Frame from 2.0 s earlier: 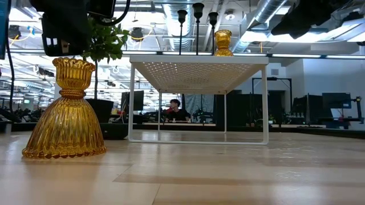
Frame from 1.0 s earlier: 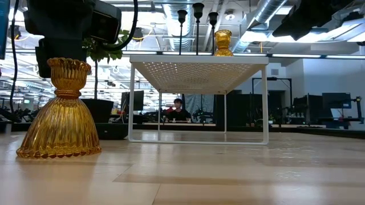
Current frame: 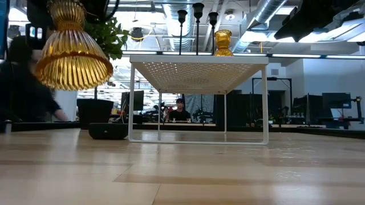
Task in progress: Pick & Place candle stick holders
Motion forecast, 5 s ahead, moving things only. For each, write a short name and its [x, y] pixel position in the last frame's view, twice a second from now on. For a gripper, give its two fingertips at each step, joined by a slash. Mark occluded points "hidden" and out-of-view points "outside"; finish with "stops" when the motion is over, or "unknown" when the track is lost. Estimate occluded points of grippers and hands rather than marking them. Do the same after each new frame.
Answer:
amber glass candlestick holder: [73, 44] [121, 3] [153, 21] [165, 39] [169, 39] [173, 40] [177, 41] [177, 41] [177, 41] [178, 41] [179, 44]
left gripper: [72, 15]/[70, 19] outside [149, 7]/[145, 9] [163, 28]/[160, 28] [167, 25]/[163, 27] [170, 22]/[167, 26] [174, 19]/[170, 25] [182, 22]/[178, 26] [189, 24]/[186, 27] [195, 27]/[192, 29] [194, 31]/[192, 34]
right gripper: [274, 36]/[277, 39] [274, 36]/[277, 39] [276, 39]/[278, 42] [279, 45]/[282, 48] [279, 46]/[282, 49] stops

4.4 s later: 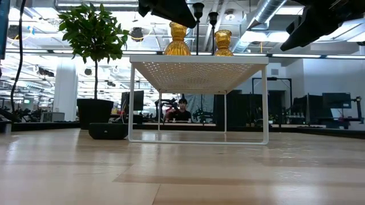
left gripper: [196, 26]/[192, 28] [195, 30]/[192, 33] outside outside outside [132, 8]/[130, 11] [111, 23]/[109, 26] [100, 52]/[99, 56] [98, 70]/[96, 73] stops
right gripper: [280, 48]/[283, 51] [280, 48]/[283, 51] [282, 39]/[285, 42] [285, 27]/[288, 30] [287, 15]/[290, 19] [297, 4]/[299, 8] [297, 2]/[300, 5] [297, 2]/[299, 5] [300, 0]/[303, 2] outside outside

